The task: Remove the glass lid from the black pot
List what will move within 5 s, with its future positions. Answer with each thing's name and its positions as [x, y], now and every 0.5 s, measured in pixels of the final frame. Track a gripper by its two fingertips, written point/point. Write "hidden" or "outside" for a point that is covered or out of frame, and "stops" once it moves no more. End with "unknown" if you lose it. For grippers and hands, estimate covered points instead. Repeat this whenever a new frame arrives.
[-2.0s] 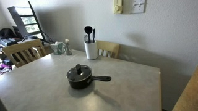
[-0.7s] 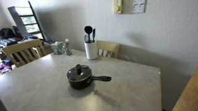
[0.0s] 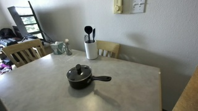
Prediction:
gripper: outside outside outside [5, 14]/[4, 19] [26, 19]/[22, 22] [26, 21]/[21, 24] [39, 36]/[30, 36] [45, 41]/[35, 40] [51, 50]/[36, 49] [57, 55]/[39, 55] [67, 56]/[51, 58]

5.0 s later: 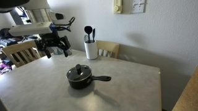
glass lid with black knob: [79, 73] [79, 73] [79, 73] [79, 73] [79, 73] [79, 73] [79, 73] [79, 69] [75, 64] [67, 59] [63, 62]
gripper: [67, 56]/[51, 58] [75, 60]/[60, 62] [81, 58]/[68, 61] [83, 62]/[69, 64] [83, 66]/[69, 68] [82, 69]/[71, 70] [80, 70]/[75, 71] [82, 67]/[76, 68] [77, 60]/[72, 60] [68, 56]/[63, 56] [62, 58]/[59, 58]

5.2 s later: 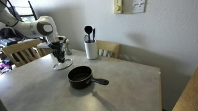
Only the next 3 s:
gripper: [63, 62]/[60, 62] [66, 64]/[64, 63] [66, 64]/[64, 63] [66, 64]/[64, 63] [67, 61]/[61, 59] [63, 52]/[57, 50] unknown

